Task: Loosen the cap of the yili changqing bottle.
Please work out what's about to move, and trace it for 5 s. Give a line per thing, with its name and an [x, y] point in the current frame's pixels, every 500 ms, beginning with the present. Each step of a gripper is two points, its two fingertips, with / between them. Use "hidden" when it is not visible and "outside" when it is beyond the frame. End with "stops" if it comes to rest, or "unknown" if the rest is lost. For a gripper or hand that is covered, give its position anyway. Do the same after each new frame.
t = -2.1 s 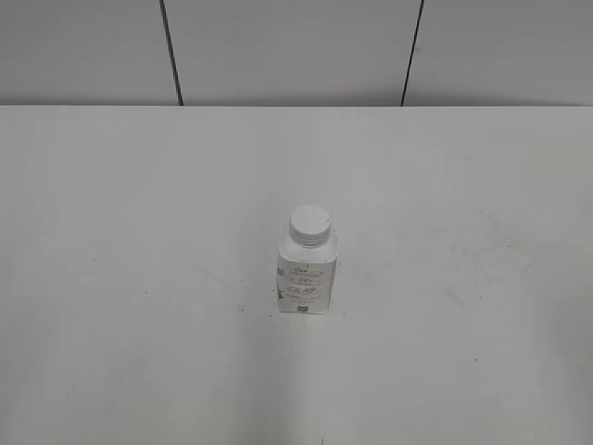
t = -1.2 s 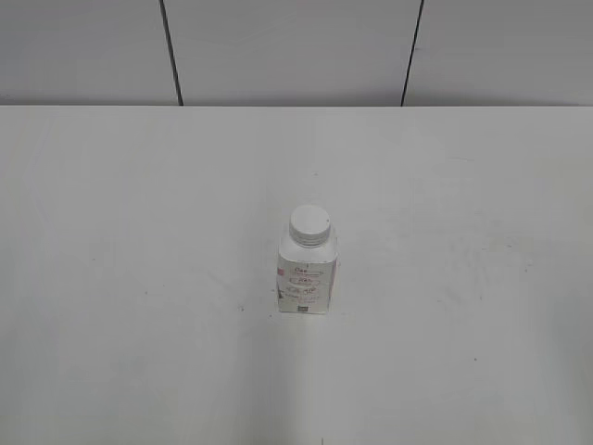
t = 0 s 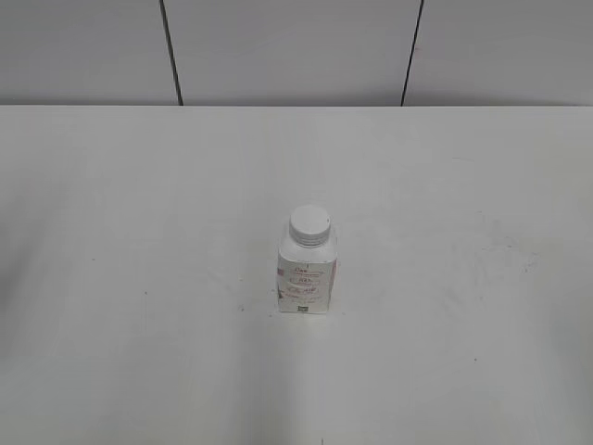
robot's left gripper: outside [78, 131]/[100, 147] [177, 189]/[184, 206] [199, 201]/[200, 241] [242, 230]/[238, 279] [291, 240]/[289, 285] [321, 252]/[321, 293] [321, 256]/[322, 292] [321, 257]/[322, 291] stops

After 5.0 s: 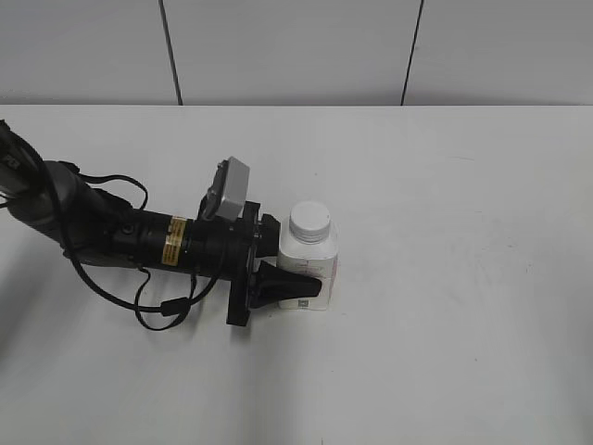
robot's right gripper: outside outside outside [435, 133]/[493, 151] [323, 160]/[378, 174] [298, 184]/[353, 198] [280, 201]/[334, 215] [281, 207]/[331, 217] [282, 213]/[326, 221] [287, 217]/[325, 222] [294, 226]/[319, 212]

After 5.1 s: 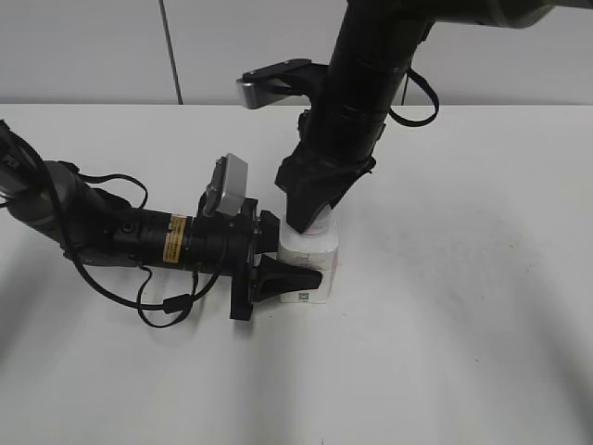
white bottle cap: [310, 213] [310, 215] [310, 216] [312, 190] [314, 166] [346, 167] [402, 174] [457, 185] [496, 249] [503, 257] [498, 263]
robot's right gripper: [296, 227]/[317, 211] [309, 234]/[309, 208] [312, 233]/[306, 207] [313, 219]/[307, 192] [304, 181]/[315, 158] [307, 167]/[328, 151] [370, 138]/[396, 131] [436, 191]/[464, 189] [481, 258]/[510, 257] [486, 258]/[515, 257] [480, 259]/[521, 258]

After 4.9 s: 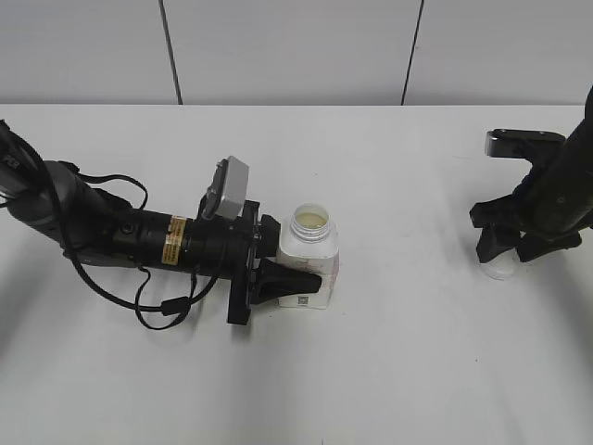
robot's left gripper: [321, 259]/[322, 283] [321, 257]/[323, 282] [321, 244]/[324, 284] [325, 213]/[327, 255] [328, 170]/[330, 214] [267, 100]/[287, 134] [117, 49]/[167, 63] [54, 126]/[110, 135] [10, 187]/[72, 193] [3, 210]/[64, 208] outside/[25, 173]
robot's right gripper: [483, 259]/[518, 258] [479, 258]/[522, 258] [479, 258]/[522, 258] [480, 265]/[523, 266] [478, 250]/[520, 251] [482, 208]/[526, 210] [493, 186]/[539, 188] [499, 200]/[545, 203] [509, 220]/[556, 223] [513, 229]/[561, 233] [544, 262]/outside

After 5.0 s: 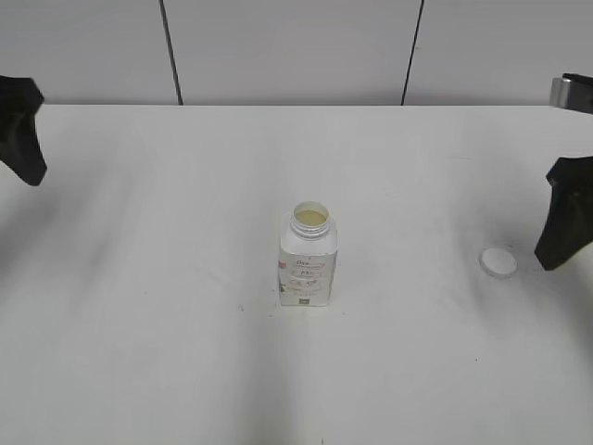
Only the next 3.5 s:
robot's left gripper: outside/[25, 173] outside outside outside stops
robot's right gripper: [544, 262]/outside outside outside outside outside stops

